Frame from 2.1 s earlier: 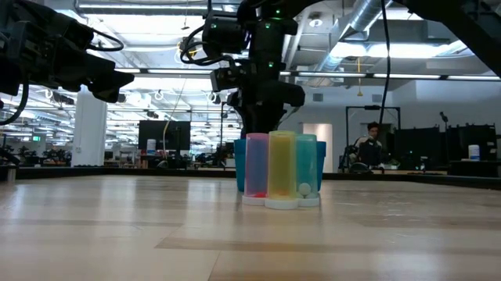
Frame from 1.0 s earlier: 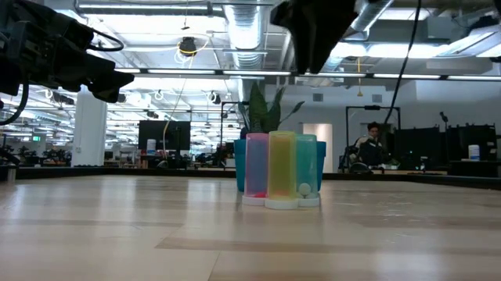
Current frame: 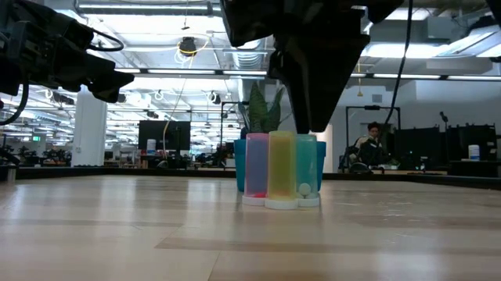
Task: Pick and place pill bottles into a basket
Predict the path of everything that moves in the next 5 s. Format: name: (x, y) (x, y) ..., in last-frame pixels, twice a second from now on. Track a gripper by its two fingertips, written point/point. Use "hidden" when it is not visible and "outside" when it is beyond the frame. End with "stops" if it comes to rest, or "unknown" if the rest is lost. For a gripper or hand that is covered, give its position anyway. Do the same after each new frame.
teal pill bottle: (306, 170) (306, 170) (306, 170) (308, 171) (323, 138) (304, 97) (294, 118) (284, 135) hidden hidden hidden
robot's right gripper: (316, 130)/(303, 133) (314, 146)/(301, 149) (309, 152)/(299, 154) (308, 153)/(301, 153) (323, 120)/(317, 123) (304, 69)/(302, 73) (294, 107)/(291, 108) (283, 127)/(279, 128) (281, 140)/(277, 140) (277, 145)/(272, 145) (278, 143)/(272, 144)

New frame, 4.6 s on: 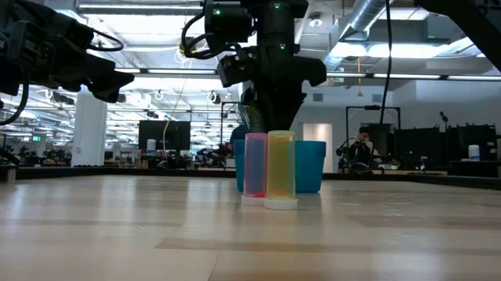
orange pill bottle: (278, 168) (278, 168) (278, 168) (278, 168) (278, 168) (278, 168) (278, 168) (278, 168) (281, 168) (298, 160) (315, 125)
robot's right gripper: (277, 144)/(271, 145) (278, 143)/(272, 144) (278, 142)/(271, 144) (279, 141)/(271, 143) (313, 86)/(303, 91) (317, 111)/(300, 115) (300, 148)/(285, 149) (288, 147)/(274, 147) (283, 146)/(272, 146) (298, 147)/(288, 147) (327, 93)/(316, 96)

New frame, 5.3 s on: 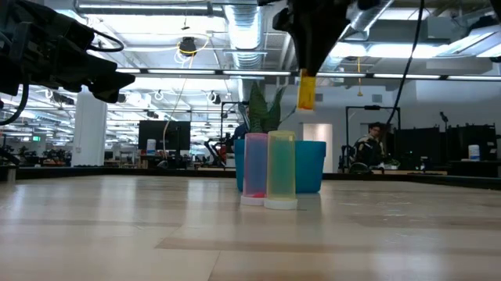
orange pill bottle: (306, 91) (290, 117) (276, 139) (276, 141) (276, 143) hidden hidden hidden hidden hidden hidden
robot's right gripper: (310, 77)/(304, 77) (292, 104)/(286, 102) (276, 127)/(270, 126) (277, 130)/(270, 129) (277, 130)/(269, 130) (276, 143)/(269, 142) (274, 144)/(267, 143) (274, 144)/(267, 143) (275, 144)/(266, 143) (281, 144)/(272, 142) (298, 110)/(290, 109)

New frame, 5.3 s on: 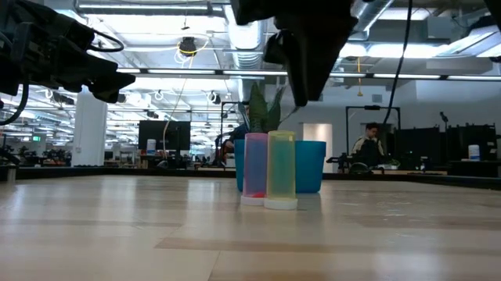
yellow pill bottle: (281, 170) (281, 170) (281, 170) (281, 170) (282, 170) (284, 170) (302, 138) (304, 103) (290, 121) (280, 137) hidden
robot's right gripper: (310, 100)/(300, 106) (301, 127)/(296, 137) (288, 127)/(285, 139) (280, 157)/(278, 162) (279, 157)/(277, 162) (282, 159)/(281, 161) (300, 131)/(298, 135) (306, 85)/(305, 88) (292, 114)/(290, 114) (280, 136)/(277, 135) (275, 135)/(270, 135)

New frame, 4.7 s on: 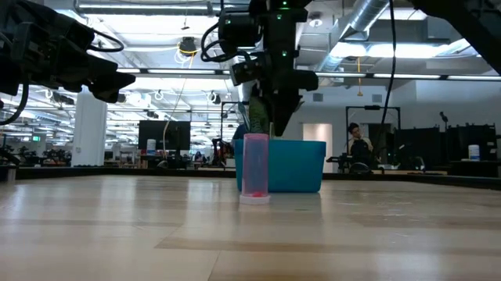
robot's right gripper: (277, 136)/(273, 135) (272, 141)/(266, 140) (273, 152)/(268, 151) (272, 152)/(266, 151) (273, 152)/(265, 151) (282, 145)/(274, 144) (303, 107)/(294, 107) (300, 119)/(286, 120) (292, 133)/(276, 137) (278, 146)/(264, 148) (266, 150)/(253, 151)

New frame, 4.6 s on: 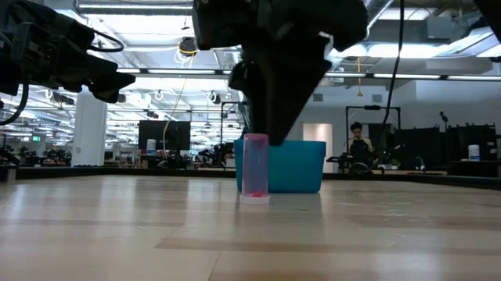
pink pill bottle: (255, 169) (255, 169) (255, 169) (257, 169) (266, 160) (283, 109) (281, 91) (280, 111) (285, 133) hidden hidden
robot's right gripper: (276, 147)/(261, 149) (266, 150)/(253, 151) (259, 149)/(248, 150) (257, 149)/(250, 150) (265, 140)/(258, 142) (282, 87)/(275, 90) (276, 74)/(272, 75) (280, 101)/(277, 102) (284, 122)/(281, 123) (287, 142)/(283, 142) (284, 148)/(280, 148)

